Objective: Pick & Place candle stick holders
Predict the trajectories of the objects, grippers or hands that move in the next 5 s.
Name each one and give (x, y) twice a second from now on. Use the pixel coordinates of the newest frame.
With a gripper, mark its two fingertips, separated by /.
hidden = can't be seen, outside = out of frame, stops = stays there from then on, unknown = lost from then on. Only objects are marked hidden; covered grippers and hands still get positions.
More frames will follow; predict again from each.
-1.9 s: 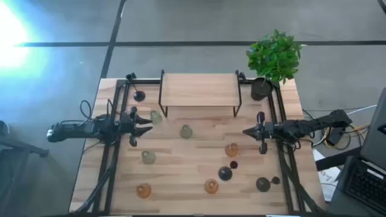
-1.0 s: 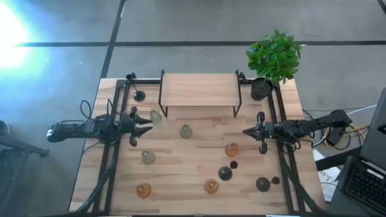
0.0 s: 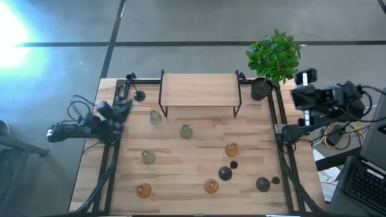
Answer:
black candlestick holder: (228, 171) (228, 171) (228, 171) (228, 171) (228, 171) (228, 171) (228, 171) (228, 171) (228, 171) (227, 170) (220, 145)
robot's left gripper: (135, 100)/(135, 103) (123, 88)/(123, 93) (126, 83)/(128, 88) (126, 80)/(129, 85) stops
robot's right gripper: (290, 92)/(290, 92) (262, 103)/(262, 103) (250, 118)/(250, 118) (249, 144)/(249, 144) (244, 162)/(244, 162) (238, 168)/(238, 168) (233, 169)/(232, 168) (231, 172)/(230, 166) (229, 173)/(228, 168) (226, 167)/(226, 167) (219, 144)/(219, 144)

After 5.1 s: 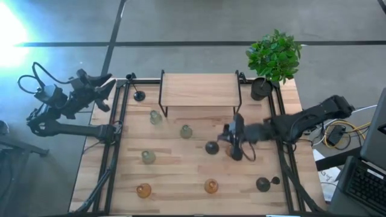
black candlestick holder: (218, 139) (209, 111) (201, 94) (200, 83) (200, 77) (198, 74) (194, 71) (194, 73) (201, 75) (194, 70) (188, 69)
robot's right gripper: (218, 136)/(218, 136) (211, 103)/(211, 103) (199, 92)/(199, 92) (200, 72)/(200, 72) (198, 71)/(198, 71) (199, 73)/(199, 73) (193, 67)/(193, 67) (194, 70)/(194, 70) (200, 72)/(200, 72) (192, 68)/(192, 67) (184, 65)/(184, 65)

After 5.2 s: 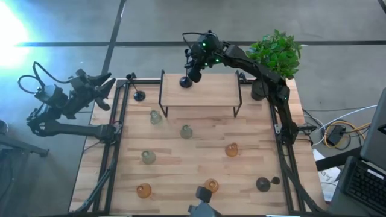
robot's left gripper: (122, 76)/(126, 80) (123, 76)/(126, 80) (123, 76)/(126, 81) (123, 76)/(126, 81) (123, 76)/(126, 80) (124, 80)/(128, 84) (133, 87)/(137, 91) (134, 94)/(138, 96) (134, 98)/(139, 100) (133, 97)/(138, 98) (129, 95)/(137, 97)
robot's right gripper: (185, 66)/(185, 66) (184, 66)/(184, 65) (182, 63)/(183, 62) (182, 63)/(183, 61) (187, 66)/(190, 60) (202, 78)/(204, 72) (217, 80)/(218, 74) (229, 87)/(229, 82) (247, 87)/(248, 82) (243, 84)/(244, 80) (244, 80)/(245, 77)

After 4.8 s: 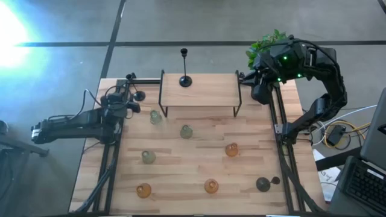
black candlestick holder: (136, 89) (136, 89) (136, 89) (136, 89) (134, 87) (131, 77) (137, 77) (158, 91) (182, 96) (193, 93) (197, 95)
robot's left gripper: (127, 93)/(135, 95) (131, 95)/(139, 96) (131, 89)/(138, 90) (131, 83)/(138, 85) (132, 81)/(132, 81) (130, 70)/(130, 70) (137, 68)/(137, 68) (164, 86)/(164, 86) (186, 90)/(186, 90) (196, 86)/(196, 86) (201, 90)/(201, 90)
robot's right gripper: (243, 83)/(244, 80) (246, 74)/(247, 71) (244, 71)/(245, 69) (243, 71)/(243, 68) (243, 71)/(244, 68) (244, 70)/(245, 68) (244, 72)/(244, 70) (229, 88)/(229, 86) (212, 98)/(212, 96) (203, 100)/(203, 98) (202, 96)/(203, 90)

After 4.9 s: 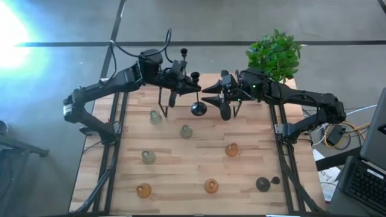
black candlestick holder: (197, 95) (198, 96) (201, 98) (202, 97) (200, 97) (199, 97) (200, 94) (202, 90) (203, 86) (205, 80) (206, 75)
robot's left gripper: (200, 89)/(200, 89) (201, 90)/(201, 90) (204, 92)/(204, 92) (204, 90)/(204, 90) (204, 93)/(204, 93) (204, 87)/(202, 90) (187, 77)/(187, 86) (151, 58)/(157, 65) (145, 72)/(152, 77) (138, 75)/(145, 79) (135, 74)/(143, 77)
robot's right gripper: (202, 97)/(203, 91) (202, 95)/(203, 89) (202, 95)/(202, 90) (202, 97)/(202, 94) (199, 97)/(199, 97) (199, 95)/(199, 95) (200, 92)/(200, 92) (202, 88)/(202, 88) (204, 85)/(204, 85) (204, 79)/(204, 79) (212, 69)/(212, 69)

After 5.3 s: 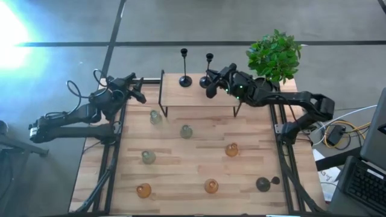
robot's right gripper: (207, 69)/(207, 69) (202, 69)/(202, 69) (202, 67)/(202, 67) (202, 68)/(202, 68) (201, 68)/(201, 68) (201, 70)/(202, 69) (200, 70)/(204, 67) (207, 73)/(211, 69) (229, 85)/(231, 81) (247, 126)/(246, 123) (263, 158)/(263, 156)

